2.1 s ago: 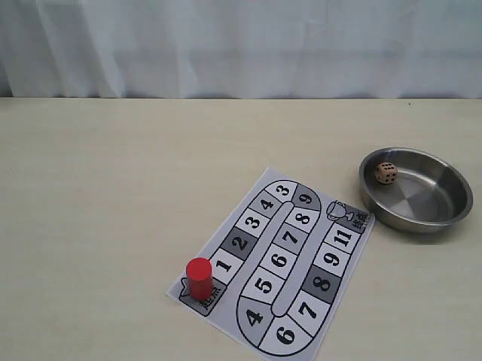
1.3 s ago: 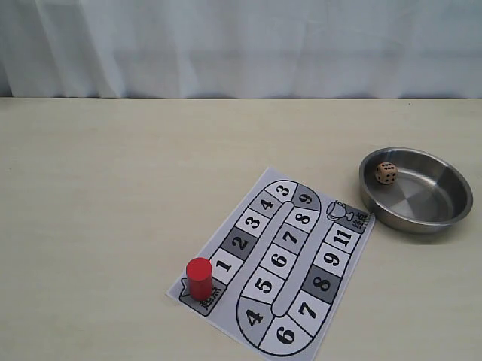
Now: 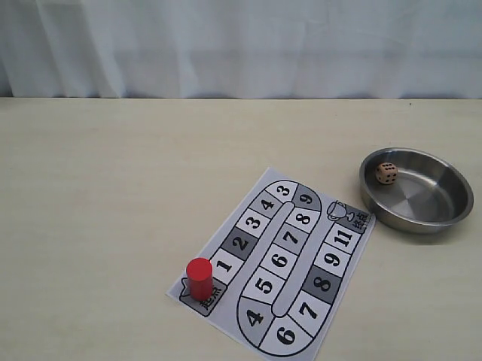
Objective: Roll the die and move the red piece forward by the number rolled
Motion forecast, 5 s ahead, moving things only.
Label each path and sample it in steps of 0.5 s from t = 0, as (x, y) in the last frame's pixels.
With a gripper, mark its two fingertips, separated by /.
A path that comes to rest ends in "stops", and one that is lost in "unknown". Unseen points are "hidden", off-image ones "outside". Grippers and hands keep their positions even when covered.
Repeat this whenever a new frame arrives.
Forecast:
wooden die: (386, 173) (386, 173) (386, 173) (386, 173) (386, 173) hidden (442, 170) hidden (365, 249) (320, 264) (302, 269)
robot's right gripper: outside (437, 137)/outside (384, 165)/(420, 163) (372, 168)/(406, 167) (369, 177)/(401, 176) (379, 173)/(400, 173) (440, 178)/(465, 180) (474, 248)/outside (371, 222)/(411, 234) (382, 225)/(416, 234) (404, 218)/(407, 218)

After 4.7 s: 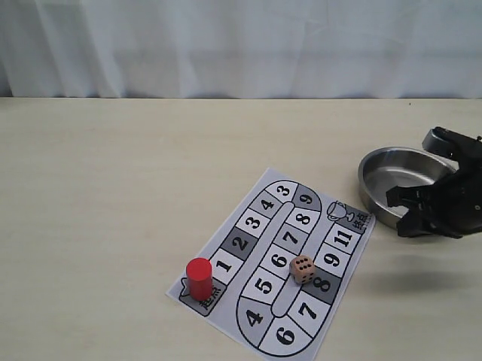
red cylindrical game piece: (200, 279) (200, 279) (200, 279) (200, 279) (200, 279) (200, 279) (200, 279) (200, 279) (200, 279) (200, 279) (213, 250)
robot's right gripper: (399, 230)/(406, 232) (380, 232)/(382, 231) (331, 281)/(333, 279) (317, 292)/(319, 290) (317, 292)/(319, 290) (308, 281)/(316, 275) (208, 257)/(238, 235) (179, 274)/(208, 247) (181, 291)/(209, 263) (185, 287)/(205, 266) (191, 264)/(212, 245)

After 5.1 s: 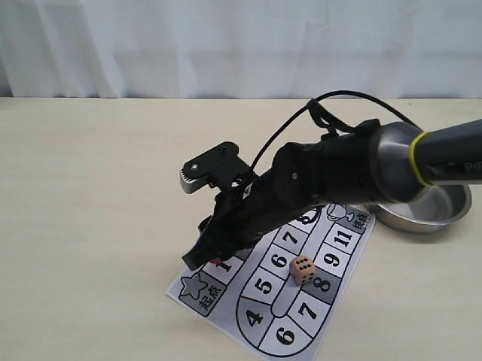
red cylindrical game piece: (215, 244) (221, 252) (240, 232) (250, 212) (257, 205) (264, 200) (272, 190) (273, 194) (283, 183) (285, 182) (307, 171)
robot's right gripper: (200, 251)/(220, 234) (205, 257)/(226, 242) (224, 233)/(244, 219) (228, 207)/(249, 195) (245, 216)/(265, 205) (245, 207)/(265, 196) (259, 198)/(279, 188) (257, 196)/(277, 186) (269, 169)/(289, 161) (271, 182)/(291, 174) (292, 170)/(313, 164)

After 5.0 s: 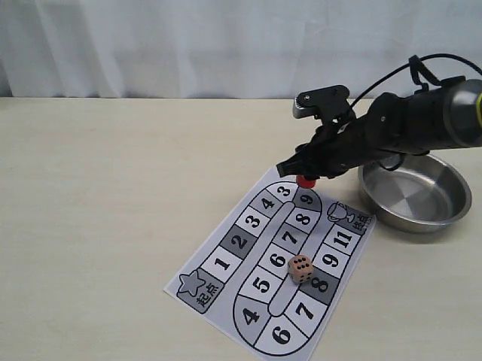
red cylindrical game piece: (307, 171) (311, 188) stops
robot's right gripper: (292, 170)/(313, 164) (298, 189)/(319, 184) (291, 180)/(325, 172) (382, 147)/(385, 147) (432, 165)/(435, 165) outside outside stops

